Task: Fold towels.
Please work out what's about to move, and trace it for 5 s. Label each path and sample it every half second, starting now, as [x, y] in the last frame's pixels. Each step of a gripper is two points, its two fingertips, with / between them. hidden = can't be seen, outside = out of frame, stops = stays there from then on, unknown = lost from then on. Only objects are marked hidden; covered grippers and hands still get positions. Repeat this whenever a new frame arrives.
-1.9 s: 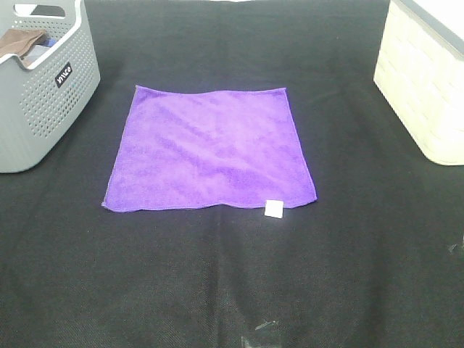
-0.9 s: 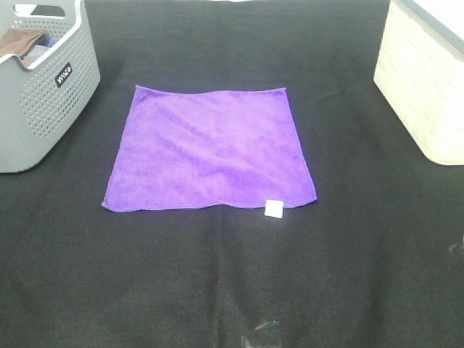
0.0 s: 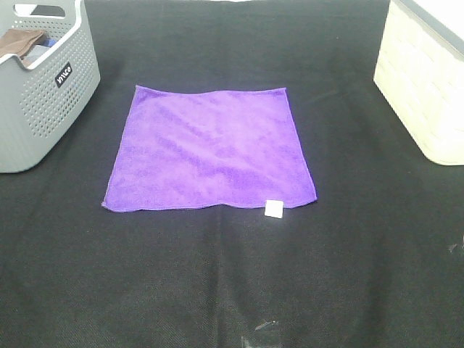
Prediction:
left gripper: outside outside outside outside outside outside outside [71, 171]/[24, 175] [119, 176]/[59, 182] [123, 179]/[67, 183] [126, 181]/[72, 187]
right gripper: outside outside outside outside outside outside [370, 132]/[435, 132] [323, 143]/[382, 146] [304, 156]/[356, 164] [298, 163]/[348, 172] [295, 175]/[345, 184]

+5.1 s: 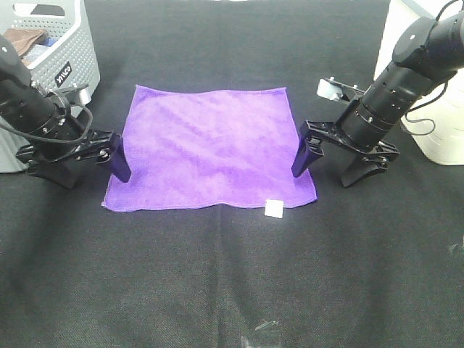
purple towel: [210, 151] [210, 151] [210, 151] [209, 146] [207, 139] [205, 131] [208, 120] [213, 105] [213, 104] [213, 107] [212, 109]
left gripper: [127, 181]/[72, 187] [154, 186]/[101, 192] [152, 193]/[125, 195] [142, 188]/[131, 186] [136, 173]/[127, 171] [131, 158]/[123, 155] [138, 116]/[133, 115] [145, 81]/[140, 81] [149, 85]/[144, 84] [151, 90]/[145, 90] [148, 102]/[122, 103]
right gripper: [295, 176]/[344, 186] [272, 184]/[322, 189] [272, 192]/[300, 190] [277, 184]/[290, 180] [277, 166]/[287, 163] [278, 148]/[284, 145] [270, 98]/[277, 95] [275, 76]/[280, 75] [270, 75]/[276, 74] [267, 83]/[284, 83] [267, 93]/[299, 93]

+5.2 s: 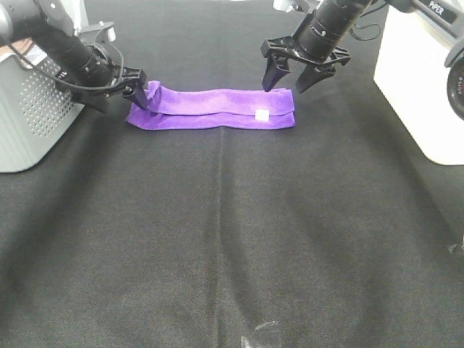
purple towel: [212, 109] [212, 109] [213, 109] [220, 109] [225, 106] [227, 99] [250, 97] [262, 102] [266, 107] stops
left gripper: [146, 109]/[106, 112] [151, 115]/[115, 120] [161, 111]/[128, 117] [176, 113]/[156, 114] [176, 102]/[167, 101] [183, 76]/[176, 74] [245, 81]/[239, 80] [279, 88]/[272, 87] [243, 76]/[236, 75] [151, 44]/[145, 43] outside
right gripper: [266, 91]/[299, 92] [265, 91]/[298, 92] [265, 91]/[297, 92] [263, 91]/[296, 92] [265, 85]/[298, 87] [268, 75]/[301, 76] [278, 35]/[314, 35] [281, 11]/[319, 13] outside outside outside

